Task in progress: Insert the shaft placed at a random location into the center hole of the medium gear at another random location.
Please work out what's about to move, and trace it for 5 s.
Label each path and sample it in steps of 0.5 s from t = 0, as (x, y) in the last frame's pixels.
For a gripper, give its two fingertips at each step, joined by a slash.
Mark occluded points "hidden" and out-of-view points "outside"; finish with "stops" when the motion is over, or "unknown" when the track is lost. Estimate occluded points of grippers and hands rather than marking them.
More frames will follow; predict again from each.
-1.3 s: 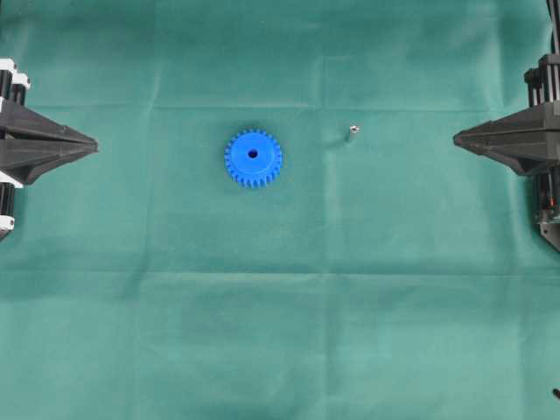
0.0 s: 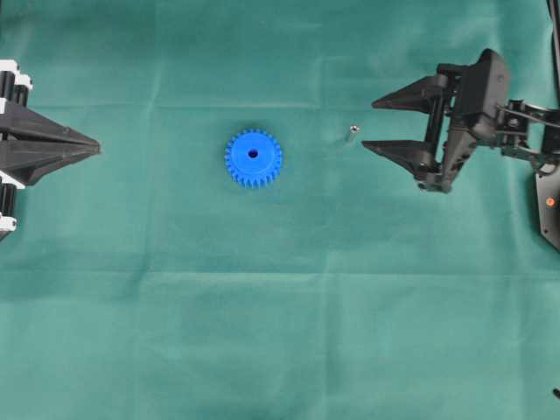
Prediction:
small metal shaft: (353, 134) (353, 134) (352, 133) (352, 127) (353, 118) (348, 115) (314, 121) (271, 126) (249, 133) (247, 137) (249, 144)
right gripper: (372, 105)/(362, 144) (357, 109)/(346, 146) (351, 116)/(344, 137) (350, 115)/(347, 126) (352, 105)/(348, 116) (347, 101)/(344, 112) (311, 109)/(308, 120) (267, 113)/(264, 125) (245, 121)/(242, 132) (243, 125)/(240, 136) (244, 133)/(242, 144)

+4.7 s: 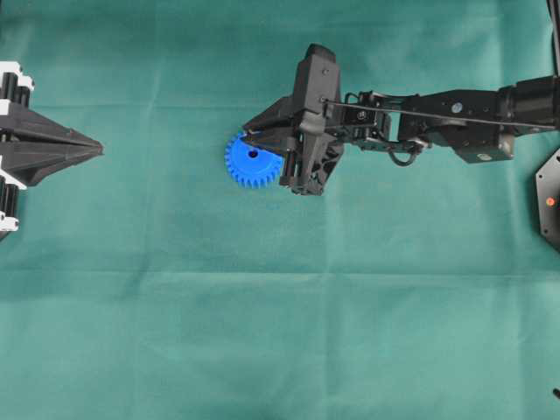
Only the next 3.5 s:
small metal shaft: (248, 140) (250, 147) (251, 150) stops
right gripper: (243, 128)/(241, 139) (245, 137)/(242, 148) (246, 141)/(243, 151) (244, 144)/(242, 154) (244, 144)/(242, 155) (247, 135)/(238, 171) (246, 114)/(237, 156) (253, 111)/(245, 154)

